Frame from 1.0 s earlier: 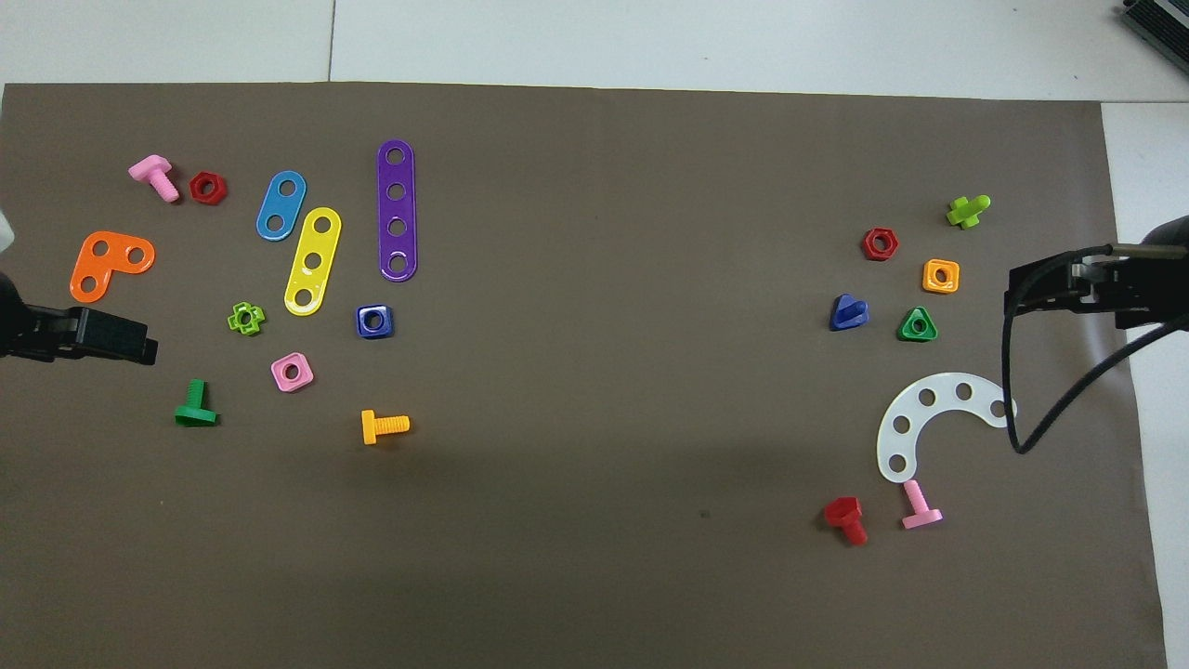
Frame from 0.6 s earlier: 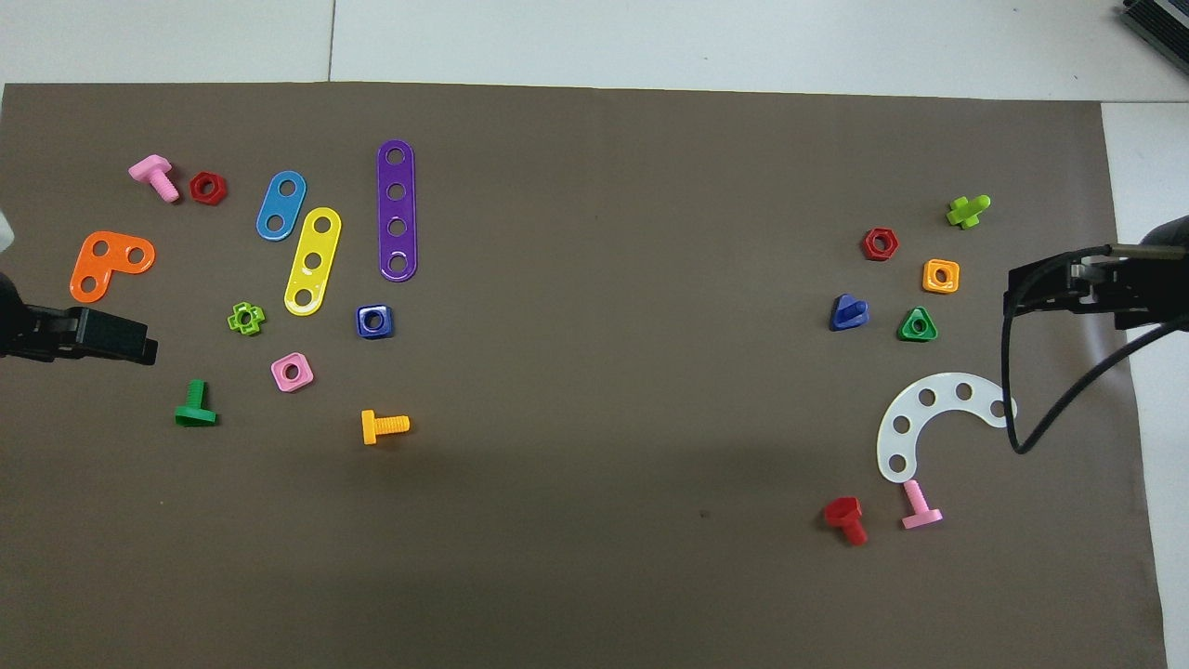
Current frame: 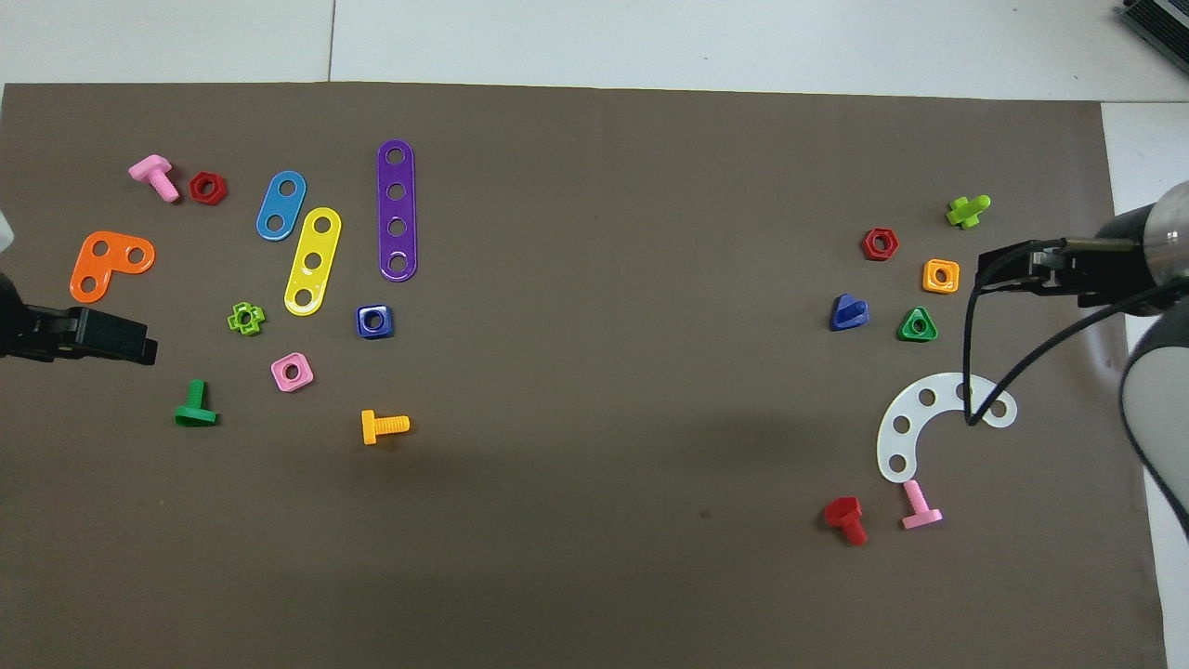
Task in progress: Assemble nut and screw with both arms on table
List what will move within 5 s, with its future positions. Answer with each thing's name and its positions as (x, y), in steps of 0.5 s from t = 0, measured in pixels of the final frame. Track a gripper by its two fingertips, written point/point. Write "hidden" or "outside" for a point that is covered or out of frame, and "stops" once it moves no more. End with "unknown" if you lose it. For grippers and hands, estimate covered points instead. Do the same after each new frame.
blue triangular-head screw: (849, 312) (849, 312) (849, 312) (849, 312) (849, 312) (836, 311) (797, 307) (685, 337) hidden (594, 361) (594, 361)
robot's left gripper: (143, 350)/(46, 349) (141, 352)/(44, 351) (125, 352)/(28, 353) (188, 354)/(98, 351) (306, 299)/(234, 305) (357, 286)/(294, 292) (393, 311)/(339, 317) (396, 321)/(351, 328) (389, 321)/(358, 326) (397, 313)/(366, 318) (476, 312)/(444, 319)
robot's right gripper: (1083, 294)/(986, 285) (997, 297)/(919, 290) (929, 295)/(864, 290) (893, 304)/(839, 301) (871, 304)/(833, 302) (856, 302)/(844, 301) (772, 301)/(759, 299) (669, 336)/(656, 334) (612, 353)/(599, 350) (614, 354)/(585, 348) (718, 315)/(649, 291)

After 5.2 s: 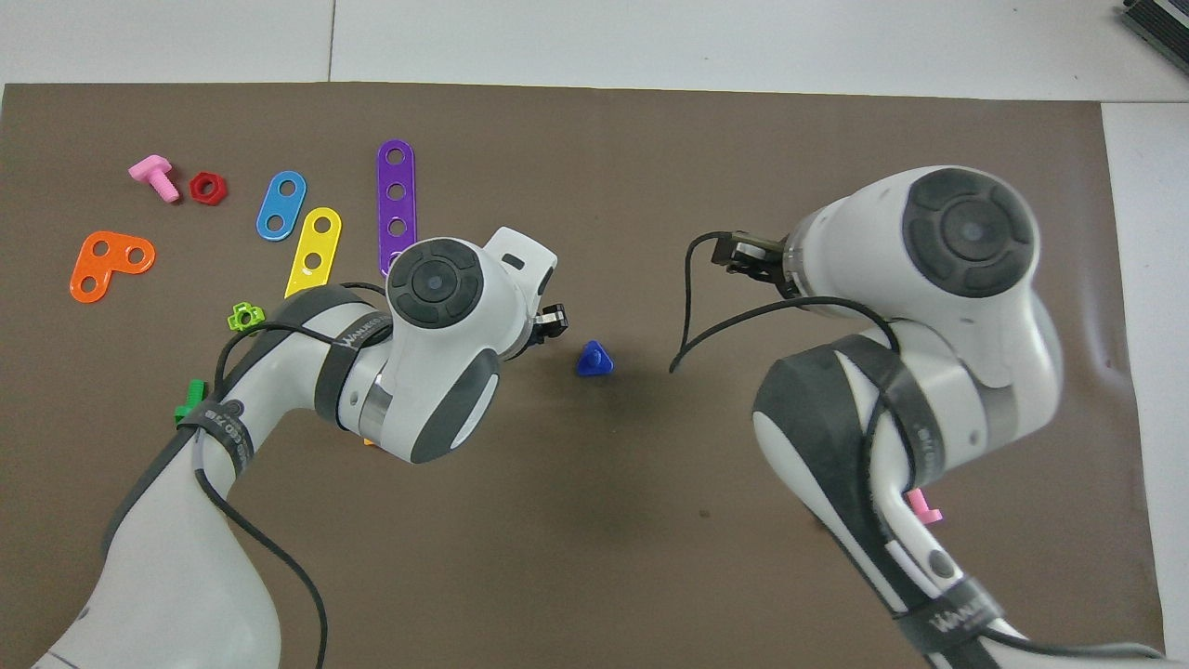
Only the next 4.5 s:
robot's left gripper: (531, 331)/(499, 339) (602, 358)/(570, 369) (607, 354)/(576, 365) (608, 353)/(577, 365) (611, 351)/(570, 366) (595, 315)/(529, 336) (425, 272)/(349, 284) (201, 294)/(114, 295) (135, 285)/(34, 284) (126, 284)/(24, 284)
robot's right gripper: (806, 292)/(731, 266) (993, 284)/(903, 264) (1082, 279)/(984, 258) (1080, 297)/(981, 279) (1074, 300)/(976, 283) (1072, 305)/(974, 289) (1079, 306)/(979, 292) (1098, 310)/(994, 295) (1095, 307)/(991, 301) (1083, 311)/(979, 306)

